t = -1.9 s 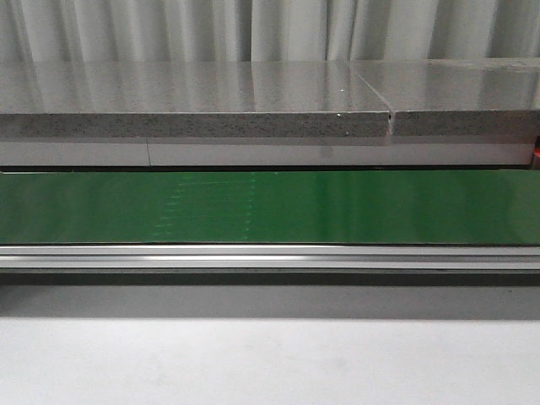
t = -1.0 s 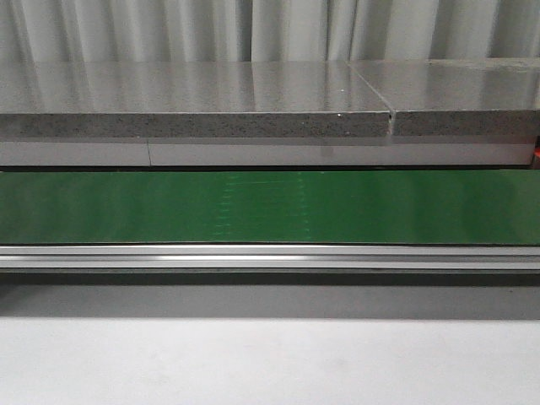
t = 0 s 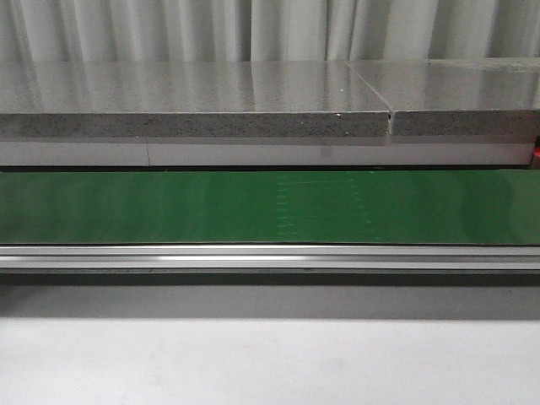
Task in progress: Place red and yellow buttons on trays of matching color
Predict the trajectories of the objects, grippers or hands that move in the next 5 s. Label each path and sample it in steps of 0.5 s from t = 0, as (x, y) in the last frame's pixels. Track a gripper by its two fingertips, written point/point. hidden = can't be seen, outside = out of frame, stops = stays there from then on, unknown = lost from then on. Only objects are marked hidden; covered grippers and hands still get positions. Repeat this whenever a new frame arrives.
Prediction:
red push button: hidden hidden hidden hidden (4, 187) (20, 180) (50, 179) (82, 179) (117, 179) (150, 179) (183, 179)

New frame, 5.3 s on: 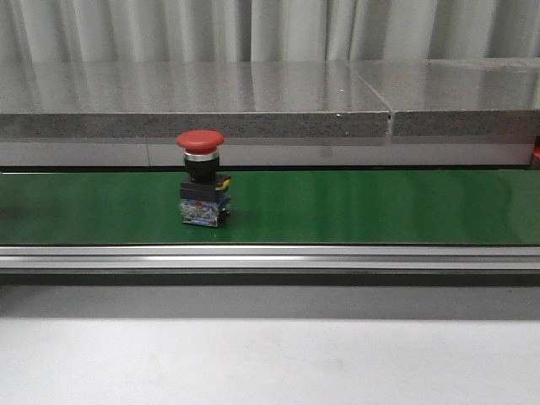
red push button: (203, 179) (232, 178) (263, 178) (295, 178) (330, 178) (365, 178) (400, 178) (434, 178) (467, 178) (500, 178) (531, 125)
yellow push button: hidden hidden (4, 181) (19, 170) (48, 170) (78, 170) (109, 170) (139, 170) (169, 170) (200, 170) (232, 170)
robot's left gripper: outside outside outside/(11, 61) outside outside outside stops
robot's right gripper: outside outside outside outside outside outside outside outside outside (486, 161)/outside (508, 133)/outside

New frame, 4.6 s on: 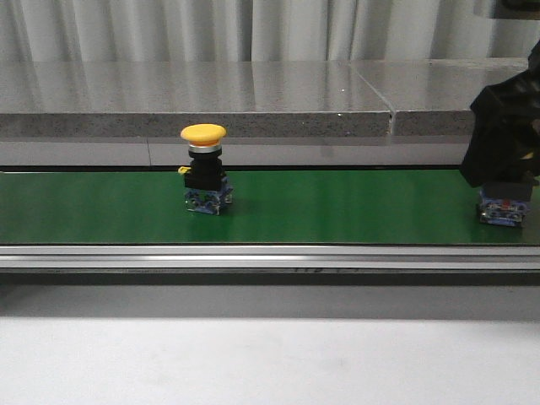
red push button: (507, 178) (537, 111) hidden hidden hidden hidden hidden hidden hidden hidden hidden
yellow push button: (206, 170) (238, 170) (266, 170) (298, 169) (329, 169) (361, 169) (394, 169) (426, 169) (461, 168) (492, 168) (524, 169)
robot's right gripper: (483, 168)/(534, 164) (536, 94)/outside outside outside outside outside outside outside outside outside (511, 150)/outside

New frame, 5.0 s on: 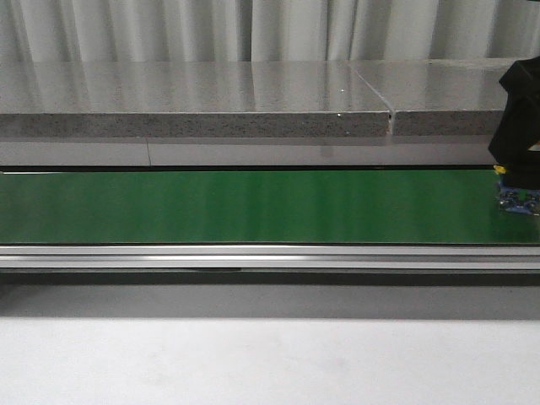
robot's right gripper: (511, 150)/outside outside outside outside outside outside outside outside outside outside outside

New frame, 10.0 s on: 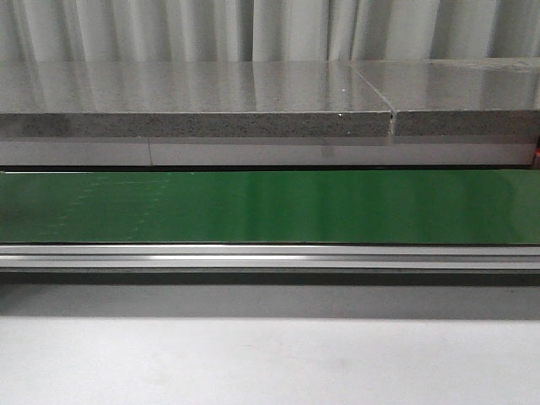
red push button: hidden hidden hidden hidden (2, 184) (13, 177) (40, 175) (75, 175) (107, 175) (138, 175) (169, 174)

